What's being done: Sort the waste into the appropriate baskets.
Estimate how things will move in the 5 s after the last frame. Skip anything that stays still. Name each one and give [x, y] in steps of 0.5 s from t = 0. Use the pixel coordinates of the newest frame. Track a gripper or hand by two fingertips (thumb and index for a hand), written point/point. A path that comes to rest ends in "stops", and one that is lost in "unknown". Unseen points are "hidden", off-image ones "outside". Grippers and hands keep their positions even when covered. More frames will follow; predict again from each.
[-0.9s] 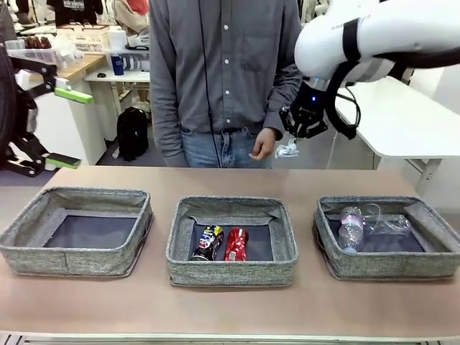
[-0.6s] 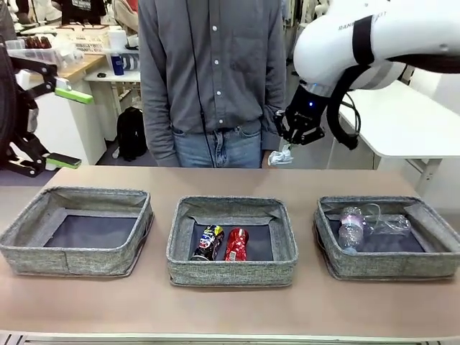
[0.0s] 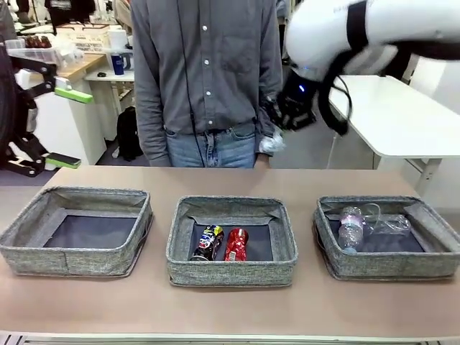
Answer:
crumpled white paper: [272, 142] [245, 85] [242, 61] [242, 61] [242, 61] [242, 61] [242, 61] [242, 62] [241, 66] [203, 85] [128, 137]
hand on the left: outside outside outside outside outside [195, 162]/[191, 168] [175, 158]/[161, 167] [152, 156]/[127, 168] [147, 158]/[119, 170] [144, 159]/[114, 171] [143, 159]/[113, 170]
hand on the right: [256, 170]/[259, 175] [258, 170]/[261, 175] [264, 171]/[267, 177] [272, 172]/[275, 178] stops
robot's left gripper: [89, 102]/[79, 160] [89, 102]/[79, 160] [89, 102]/[79, 160] [89, 102]/[79, 160] [89, 102]/[79, 160] [89, 102]/[79, 160] [89, 102]/[79, 160] [89, 102]/[79, 160] [89, 102]/[79, 160] [66, 119]/[51, 173] outside
robot's right gripper: [278, 137]/[277, 137] [250, 79]/[249, 78] [247, 53]/[246, 53] [247, 54]/[246, 53] [247, 54]/[246, 54] [247, 54]/[246, 54] [247, 54]/[246, 54] [247, 54]/[246, 54] [247, 55]/[246, 55] [218, 75]/[217, 75] [118, 127]/[117, 127]

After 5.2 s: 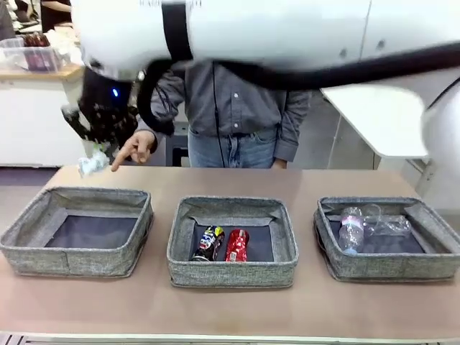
crumpled white paper: [94, 162] [96, 172] [107, 190] [117, 208] [127, 226] stops
hand on the left: [142, 159]/[113, 170] [142, 159]/[113, 170] [142, 159]/[113, 171] [141, 160]/[113, 172] [141, 160]/[113, 172] [151, 155]/[134, 166] [180, 151]/[185, 155] outside outside outside outside
hand on the right: [273, 171]/[276, 177] [272, 171]/[275, 177] [272, 171]/[275, 177] [271, 171]/[274, 177] [271, 171]/[274, 177] [265, 171]/[268, 177] [256, 170]/[258, 176] [254, 170]/[256, 176] [258, 171]/[261, 177] [267, 171]/[270, 177] [274, 172]/[277, 178]
robot's left gripper: outside outside outside outside outside outside outside [83, 106]/[81, 153] [114, 110]/[117, 157] stops
robot's right gripper: [97, 151]/[96, 151] [98, 162]/[98, 162] [92, 164]/[92, 164] [98, 160]/[87, 162] [108, 156]/[78, 160] [117, 144]/[80, 146] [176, 105]/[139, 99] [276, 105]/[240, 78] [331, 153]/[315, 108] [333, 183]/[321, 143] [335, 175]/[323, 133]

